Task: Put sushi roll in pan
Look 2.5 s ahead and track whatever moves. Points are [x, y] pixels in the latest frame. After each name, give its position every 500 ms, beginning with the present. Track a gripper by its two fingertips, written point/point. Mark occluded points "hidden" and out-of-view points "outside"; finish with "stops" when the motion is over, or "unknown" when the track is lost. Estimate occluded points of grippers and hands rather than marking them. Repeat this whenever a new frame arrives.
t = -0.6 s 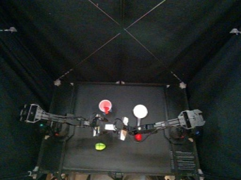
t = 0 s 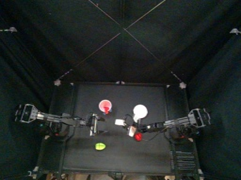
white sushi roll: [120, 122] [130, 116] [139, 111] stops
robot's right gripper: [120, 127]/[122, 120] [133, 116]/[137, 111] [138, 115]/[142, 110] [139, 111]/[143, 107] stops

